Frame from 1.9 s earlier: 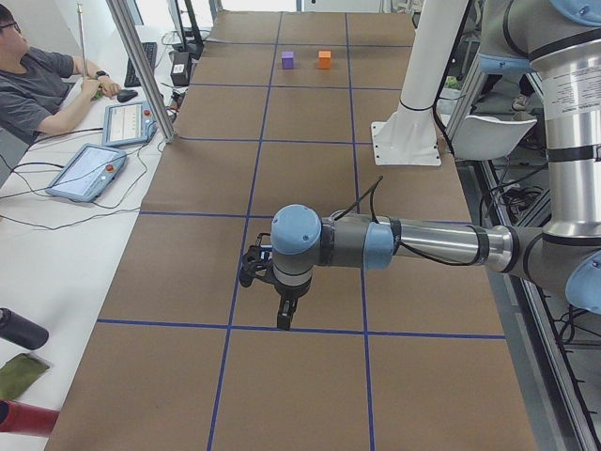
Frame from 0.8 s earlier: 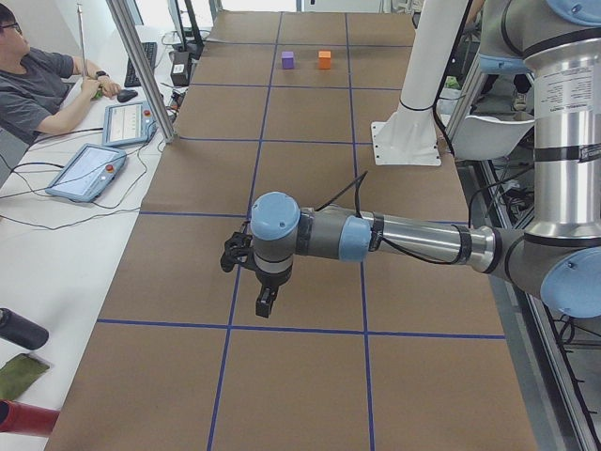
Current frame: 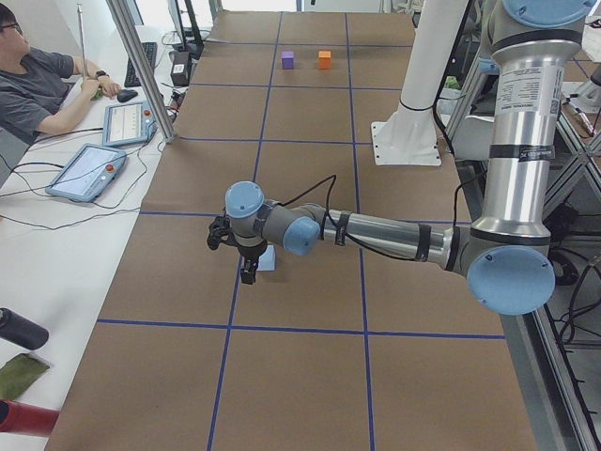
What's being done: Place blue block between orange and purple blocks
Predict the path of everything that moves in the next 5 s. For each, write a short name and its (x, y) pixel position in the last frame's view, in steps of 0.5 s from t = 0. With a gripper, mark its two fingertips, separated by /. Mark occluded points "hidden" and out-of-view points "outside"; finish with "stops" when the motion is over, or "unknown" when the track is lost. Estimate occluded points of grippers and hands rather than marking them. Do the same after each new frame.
light blue block: (265, 257) (265, 257) (265, 257) (265, 256) (258, 233) (268, 192) (288, 144) (292, 139) (297, 135) stops
robot's left gripper: (252, 281)/(260, 253) (252, 270)/(257, 245) (260, 265)/(264, 242) (264, 266)/(267, 246) (259, 247)/(262, 233) (256, 199)/(260, 186) (288, 151)/(289, 141) (299, 139)/(299, 131) (297, 142)/(297, 134) (291, 132)/(293, 118) (277, 153)/(284, 137)
robot's right gripper: (312, 8)/(309, 2) (313, 8)/(309, 2) (313, 8)/(309, 2) (313, 8)/(310, 3) (313, 8)/(310, 3) (312, 8)/(307, 2) (310, 7)/(306, 1) (308, 7)/(304, 3) (307, 9)/(303, 4) (301, 13)/(297, 8) (290, 32)/(287, 26)

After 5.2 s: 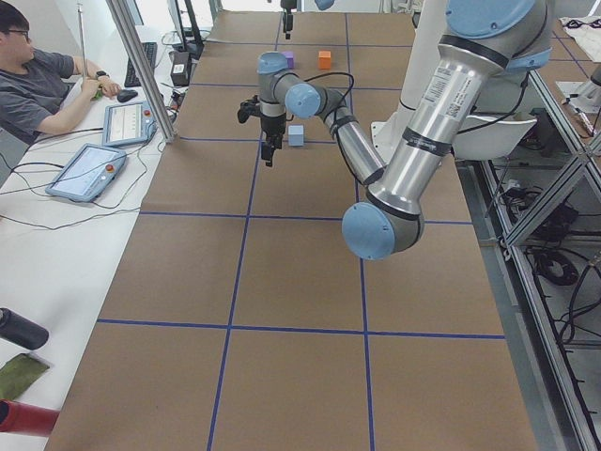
light blue block: (296, 135) (296, 135) (296, 135) (296, 135) (296, 135) (295, 133) (290, 110) (284, 88) (290, 56) (297, 45) (302, 50)
robot's left gripper: (269, 168)/(278, 151) (244, 234)/(261, 212) (257, 305)/(272, 275) (271, 323)/(286, 290) (273, 324)/(288, 291) (274, 325)/(289, 292) (280, 327)/(294, 294) (284, 323)/(295, 289) (281, 321)/(291, 287) stops
robot's right gripper: (288, 42)/(285, 36) (288, 70)/(288, 61) (299, 103)/(298, 92) (298, 129)/(298, 115) (298, 141)/(297, 128) (299, 144)/(298, 133) (294, 134)/(294, 126) (288, 96)/(287, 89) (292, 56)/(291, 50) (303, 48)/(302, 43) (306, 55)/(306, 50)

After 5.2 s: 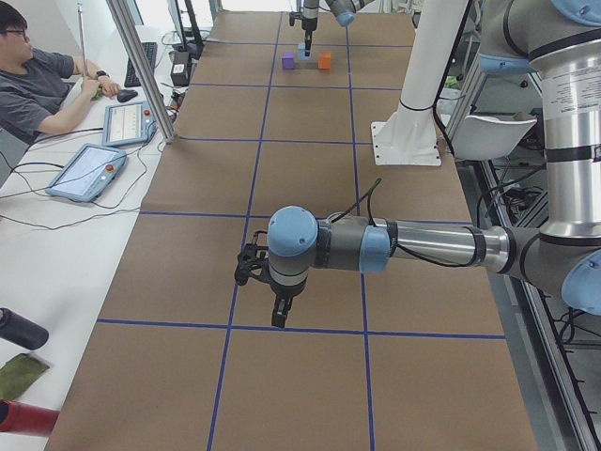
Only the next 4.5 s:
robot's right gripper: (307, 58)/(307, 53) (308, 65)/(308, 59) (308, 65)/(308, 57) (305, 52)/(304, 44) (302, 21)/(299, 13) (306, 12)/(303, 4) stops

